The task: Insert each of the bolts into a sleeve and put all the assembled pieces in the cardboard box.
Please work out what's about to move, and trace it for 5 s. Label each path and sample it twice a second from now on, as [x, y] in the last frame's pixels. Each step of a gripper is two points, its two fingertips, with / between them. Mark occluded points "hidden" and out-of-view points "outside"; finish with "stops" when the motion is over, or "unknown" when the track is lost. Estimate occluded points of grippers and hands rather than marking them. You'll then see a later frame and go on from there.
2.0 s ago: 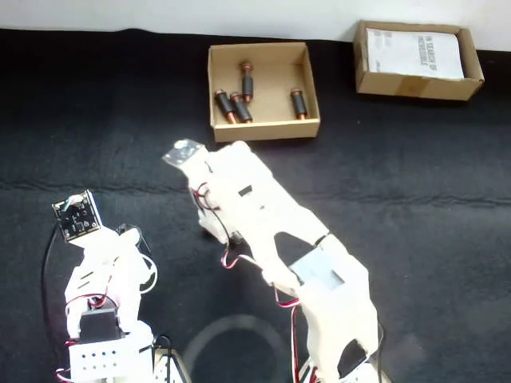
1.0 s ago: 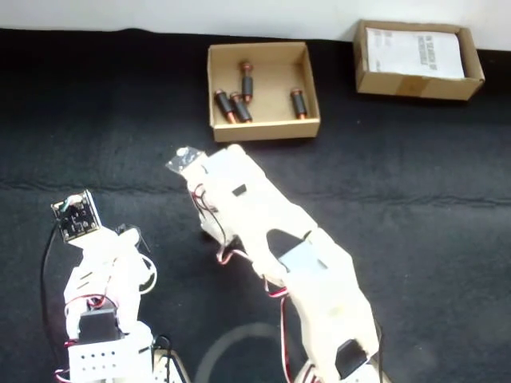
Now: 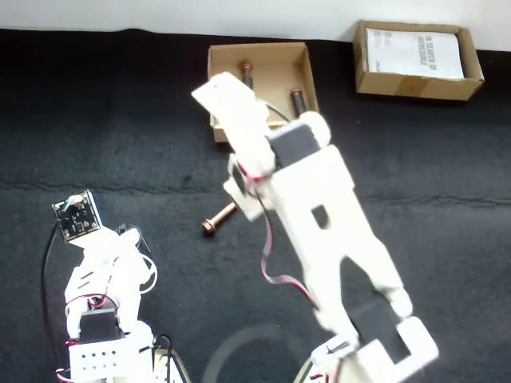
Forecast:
copper bolt: [224, 214] [224, 214] [224, 214] [224, 214] [224, 214] [222, 210] [217, 200] [213, 191] [212, 187] [212, 189] [212, 183]
black sleeve: hidden [312, 228] [358, 263] [392, 250] [401, 244] [396, 244] stops
left gripper: [122, 227]/[128, 225] [127, 235]/[133, 233] [125, 231]/[130, 229] [154, 209]/[160, 209] [181, 197]/[187, 197] [193, 192]/[199, 193] [197, 193]/[203, 195] [198, 189]/[205, 194] [193, 176]/[202, 190] [191, 178]/[203, 199] [188, 168]/[199, 190]
right gripper: [251, 182]/[265, 173] [307, 237]/[322, 230] [349, 271]/[366, 269] [379, 251]/[399, 257] [389, 244]/[408, 251] [385, 244]/[404, 251] stops

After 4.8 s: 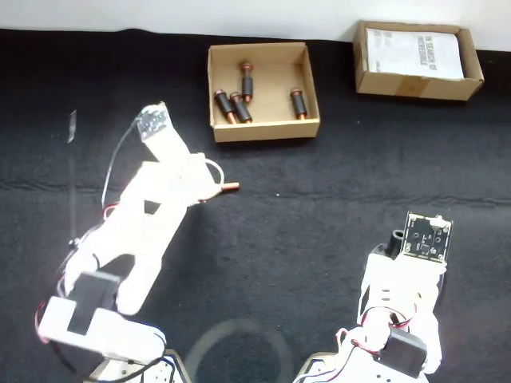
copper bolt: [212, 189] [211, 176] [211, 176] [211, 176] [211, 176] [213, 175] [217, 168] [222, 161] [231, 152] [259, 137] [281, 98]
black sleeve: [394, 244] [394, 245] [391, 247] [391, 247] [391, 247] [386, 243] [362, 220] [339, 198] [319, 180] stops
left gripper: [190, 177]/[202, 200] [183, 159]/[195, 178] [178, 157]/[189, 175] [192, 165]/[189, 194] [193, 165]/[190, 187] [196, 167]/[195, 177] [204, 156]/[207, 164] [212, 146]/[219, 150] [224, 135]/[234, 137] [252, 124]/[264, 125] [269, 83]/[285, 84]
right gripper: [383, 245]/[402, 251] [383, 246]/[401, 252] [380, 249]/[398, 255] [380, 249]/[398, 255] [380, 249]/[398, 255] [375, 244]/[394, 249] [350, 220]/[371, 224] [326, 196]/[348, 199] [306, 177]/[329, 179] [305, 178]/[328, 179] [304, 181]/[328, 182]

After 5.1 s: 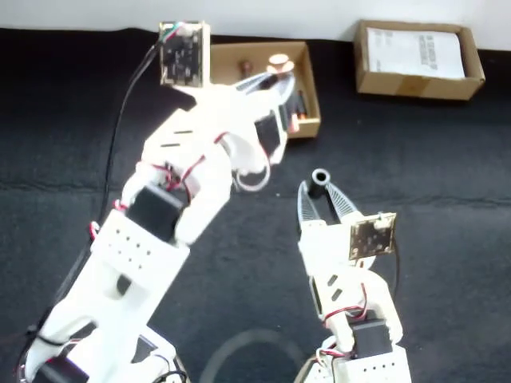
copper bolt: [285, 89] [324, 141] [326, 143] [326, 144] [327, 143] [329, 141] [329, 143] [326, 153] [322, 178] [318, 186] [319, 192]
black sleeve: [318, 184] [318, 184] hidden hidden [318, 184] [318, 184] [318, 184] [318, 185] [318, 186] [317, 190] [318, 196]
left gripper: [271, 73]/[288, 74] [319, 123]/[335, 136] [322, 126]/[339, 140] [321, 126]/[337, 140] [321, 125]/[336, 137] [325, 122]/[340, 134] [325, 126]/[340, 136] [319, 139]/[339, 153] [310, 171]/[351, 197] [274, 171]/[310, 196] [193, 168]/[199, 169]
right gripper: [304, 182]/[327, 183] [304, 182]/[327, 183] [304, 183]/[327, 183] [304, 182]/[327, 183] [304, 182]/[327, 183] [304, 182]/[328, 184] [304, 183]/[328, 184] [304, 183]/[327, 184] [304, 183]/[327, 183] [303, 187]/[327, 187] [305, 194]/[327, 194]

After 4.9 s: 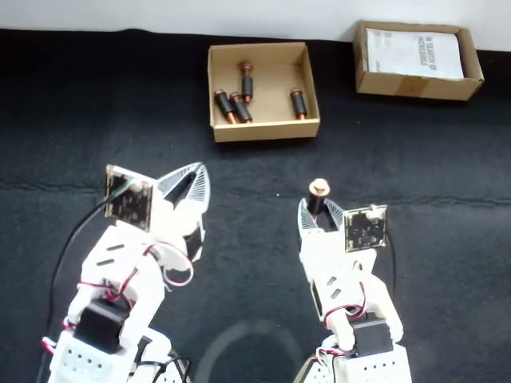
copper bolt: [317, 197] [329, 172] [323, 86] [299, 74] [284, 85] hidden hidden hidden [284, 101] stops
black sleeve: [316, 201] [327, 176] [322, 91] [298, 75] [284, 83] hidden hidden hidden [284, 99] stops
left gripper: [197, 164]/[204, 165] [176, 184]/[181, 185] [152, 194]/[158, 194] [137, 213]/[142, 213] [137, 213]/[142, 213] [137, 213]/[142, 213] [137, 213]/[142, 213] [137, 214]/[142, 214] [136, 224]/[142, 224] [136, 259]/[141, 259] [136, 266]/[141, 266]
right gripper: [303, 199]/[325, 199] [312, 172]/[338, 174] [306, 95]/[331, 99] [288, 81]/[307, 82] [276, 89]/[292, 89] [273, 94]/[297, 93] [277, 93]/[304, 91] [286, 75]/[322, 74] [327, 100]/[372, 101] [343, 188]/[389, 191] [332, 222]/[378, 227]

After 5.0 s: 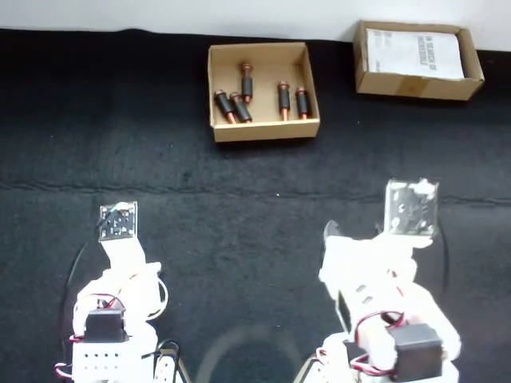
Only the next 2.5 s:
left gripper: [136, 266]/[141, 266] [118, 275]/[124, 275] [118, 275]/[124, 275] [125, 275]/[131, 276] [132, 275]/[138, 276] [138, 275]/[144, 276]
right gripper: [332, 222]/[378, 227] [319, 251]/[358, 250] [320, 270]/[356, 269] [321, 271]/[356, 271] [322, 272]/[357, 273] [323, 273]/[357, 275]

